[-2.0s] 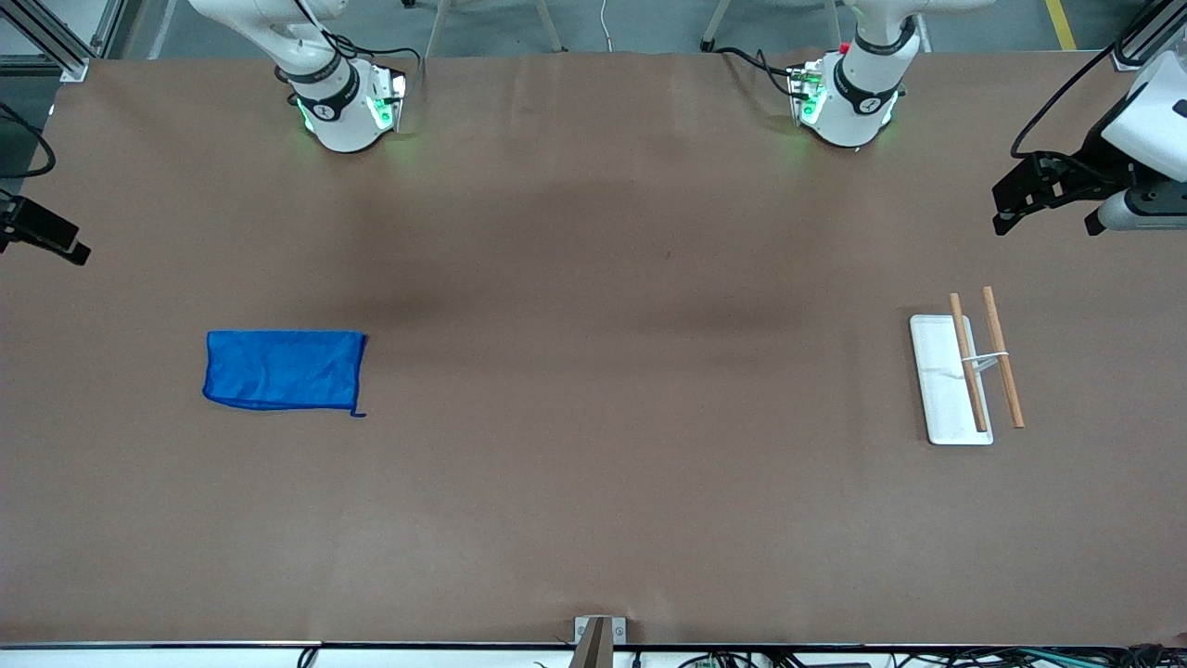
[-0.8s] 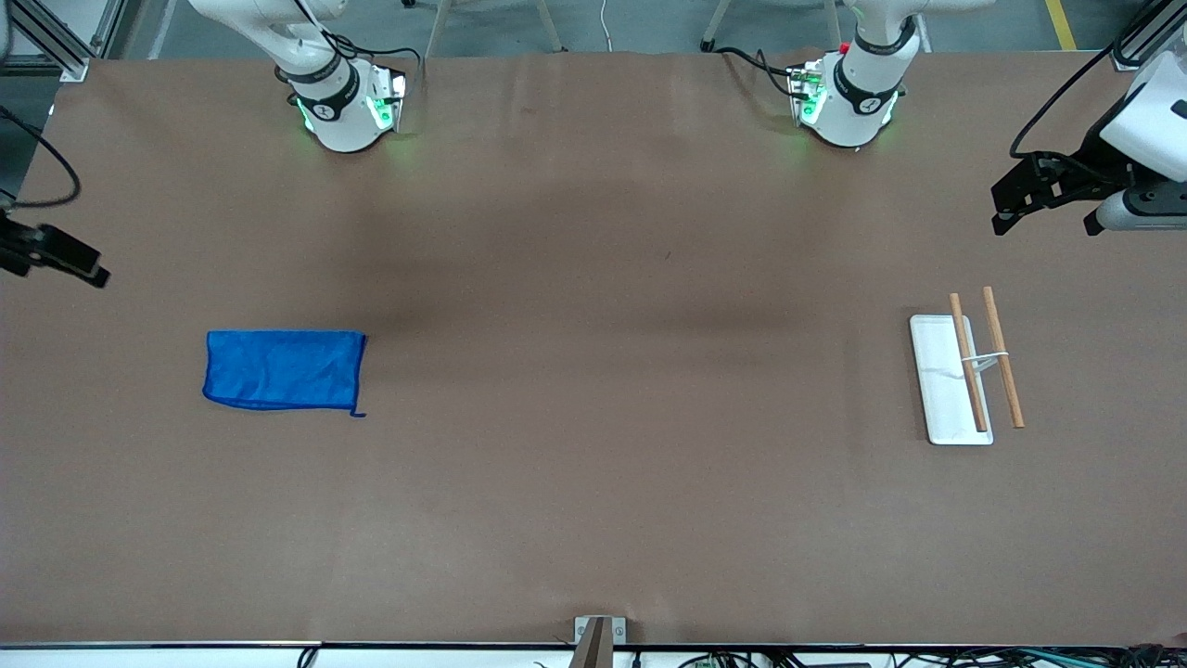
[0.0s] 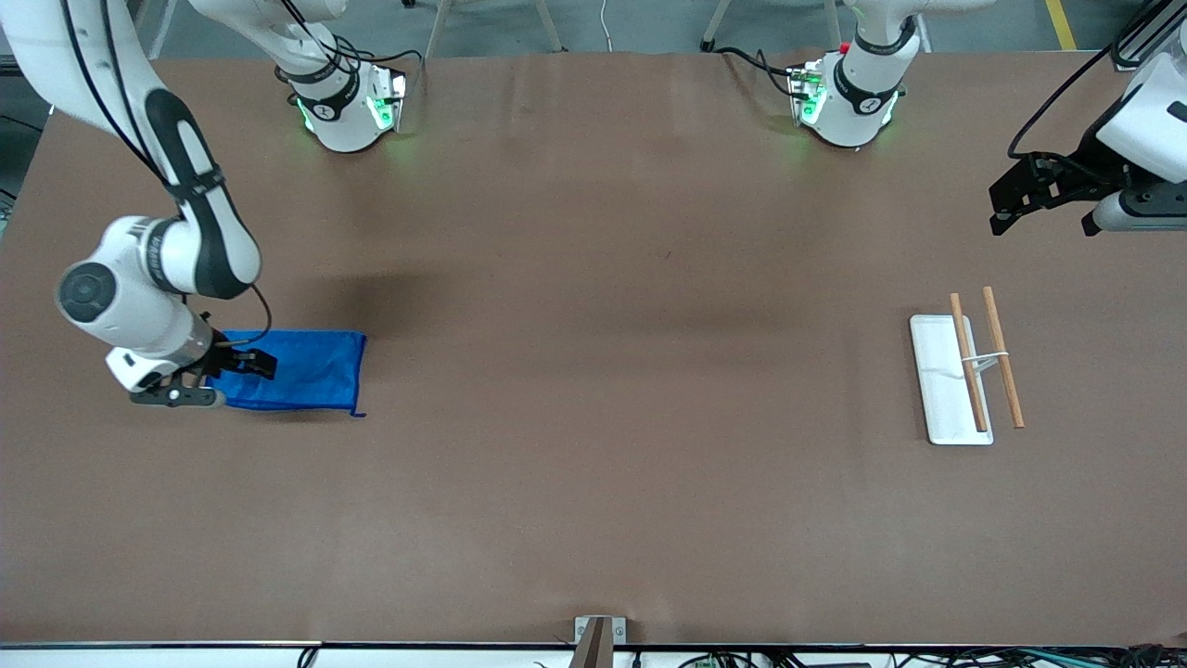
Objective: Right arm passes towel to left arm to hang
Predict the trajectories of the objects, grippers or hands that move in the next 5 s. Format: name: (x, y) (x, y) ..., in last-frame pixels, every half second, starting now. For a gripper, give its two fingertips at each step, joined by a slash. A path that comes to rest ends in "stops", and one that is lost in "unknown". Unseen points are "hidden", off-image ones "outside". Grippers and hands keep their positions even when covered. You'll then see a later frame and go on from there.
blue towel: (284, 369) (284, 369) (289, 371) (294, 372) (313, 369) (466, 332) (619, 294) (687, 265) (706, 242) (713, 233) (721, 224)
robot's left gripper: (997, 229)/(1080, 230) (997, 229)/(1080, 230) (996, 229)/(1080, 230) (996, 230)/(1079, 230) (995, 230)/(1079, 231) (995, 231)/(1078, 232) (958, 225)/(1033, 235) (945, 223)/(1011, 244) (886, 207)/(937, 238) (816, 210)/(845, 240) (779, 215)/(789, 246)
robot's right gripper: (215, 373)/(265, 375) (235, 376)/(282, 375) (250, 376)/(274, 376) (249, 371)/(251, 371) (300, 372)/(303, 372) (473, 339)/(475, 339) (622, 296)/(623, 296) (686, 253)/(687, 254) (706, 235)/(706, 235) (710, 232)/(711, 231) (727, 210)/(728, 209)

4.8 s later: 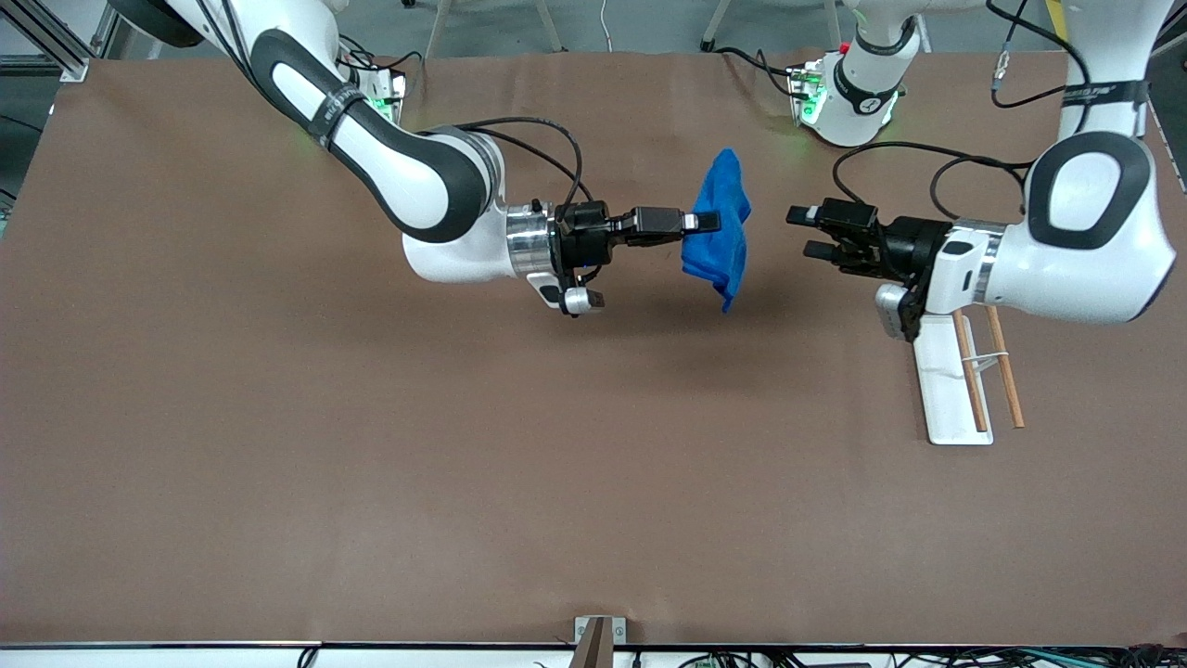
blue towel: (718, 228) (726, 217) (733, 208) (733, 207) (735, 205) (741, 201) (737, 222) (786, 276) (900, 328) (943, 343) (986, 358)
robot's left gripper: (789, 215)/(804, 246) (770, 223)/(768, 251) (795, 214)/(773, 244) (779, 210)/(755, 238) (765, 210)/(743, 233) (756, 222)/(755, 224) (762, 227)/(761, 228) (785, 268)/(785, 270) (899, 302)/(900, 303) (975, 331)/(976, 331) (1046, 345)/(1048, 345)
robot's right gripper: (720, 220)/(720, 220) (736, 197)/(736, 196) (736, 196)/(736, 195) (737, 195)/(737, 194) (737, 195)/(737, 194) (737, 194)/(737, 193) (731, 216)/(732, 209) (642, 305)/(651, 284) (484, 384)/(500, 365) (348, 406)/(387, 391) (195, 399)/(252, 397)

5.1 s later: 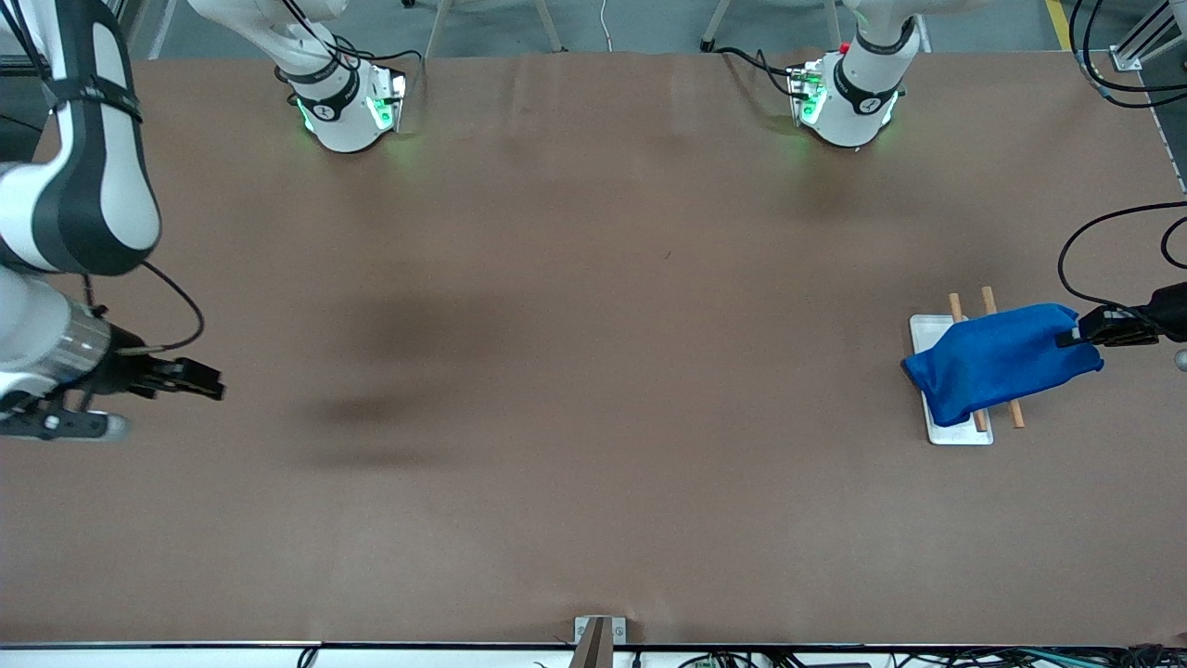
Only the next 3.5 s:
blue towel: (998, 362) (982, 364) (965, 365) stops
robot's left gripper: (1057, 343)/(1059, 343) (1073, 356)/(1075, 356) (1079, 376)/(1104, 382) (1120, 367)/(1182, 380) (1044, 315)/(1120, 321) (1035, 243)/(1118, 250) (1027, 227)/(1108, 231) (1024, 228)/(1105, 231)
robot's right gripper: (149, 390)/(211, 392) (31, 285)/(103, 299) outside/(68, 257) outside/(63, 264) outside/(58, 265) stops

